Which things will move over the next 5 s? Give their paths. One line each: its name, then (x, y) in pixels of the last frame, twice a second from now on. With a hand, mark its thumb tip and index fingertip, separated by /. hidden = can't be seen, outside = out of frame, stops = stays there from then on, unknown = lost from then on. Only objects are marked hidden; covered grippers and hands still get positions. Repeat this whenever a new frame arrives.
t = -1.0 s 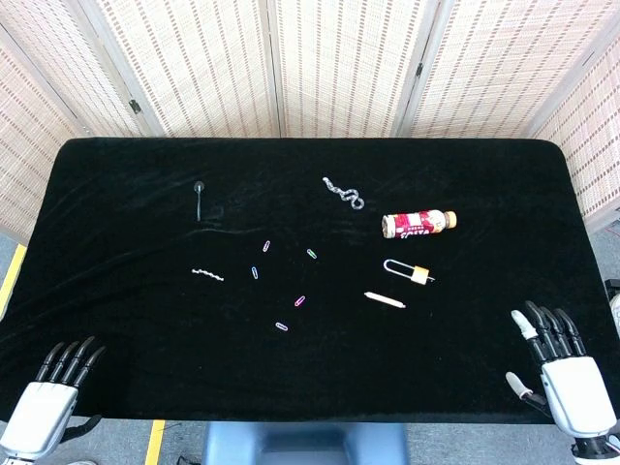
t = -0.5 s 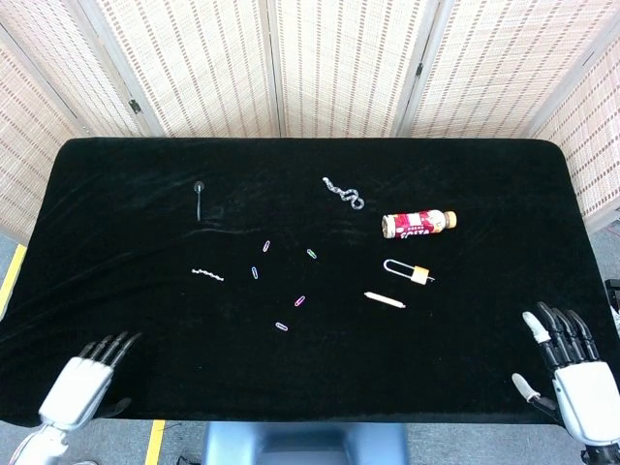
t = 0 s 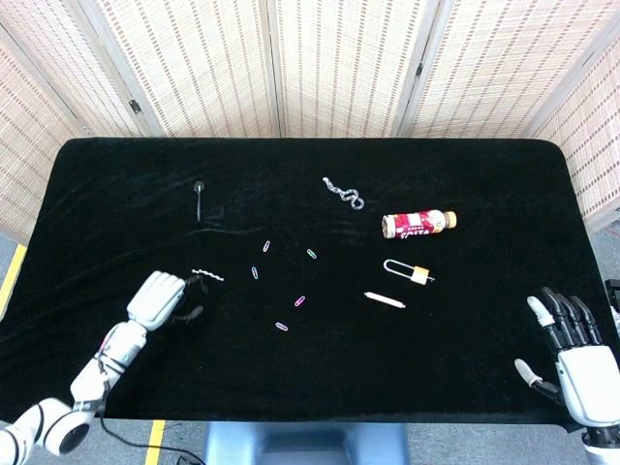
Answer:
twisted silver magnetic rod: (207, 275) (207, 275) (208, 275) (210, 276) (218, 277) (253, 296) (284, 313) (292, 316) (255, 298) (211, 287) (213, 285)
blue paper clip: (281, 326) (281, 326) (281, 326) (281, 326) (281, 326) (281, 326) (280, 326) (279, 324) (241, 307) (198, 296) (196, 288)
left robot hand: (201, 308)/(206, 291) (214, 285)/(217, 270) (213, 280)/(215, 265) (214, 280)/(213, 266) (222, 281)/(221, 267) (257, 299)/(255, 285) (288, 315)/(286, 303) (297, 318)/(294, 305) (259, 301)/(257, 287) (216, 290)/(213, 277) (204, 297)/(200, 245)
right robot hand: (517, 360)/(530, 297) (528, 353)/(544, 289) (528, 350)/(544, 286) (526, 349)/(543, 284) (524, 350)/(539, 286) (525, 357)/(541, 293) (543, 364)/(567, 300) (558, 368)/(590, 304) (554, 368)/(585, 304) (544, 364)/(570, 300) (539, 366)/(561, 302)

